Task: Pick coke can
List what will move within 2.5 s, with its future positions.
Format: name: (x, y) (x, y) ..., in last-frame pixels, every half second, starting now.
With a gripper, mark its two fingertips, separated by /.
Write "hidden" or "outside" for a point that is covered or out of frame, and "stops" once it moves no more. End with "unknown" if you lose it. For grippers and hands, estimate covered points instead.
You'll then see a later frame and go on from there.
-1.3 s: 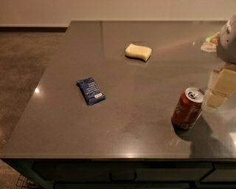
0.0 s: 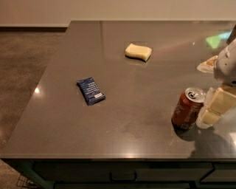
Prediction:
red coke can: (188, 109) (188, 109) (188, 109) (188, 108) (188, 98) (188, 83)
robot gripper: (201, 126)/(198, 68) (195, 132)/(192, 75) (188, 125)/(188, 84) (184, 116)/(186, 90) (183, 104)/(185, 79) (183, 89)/(186, 62)

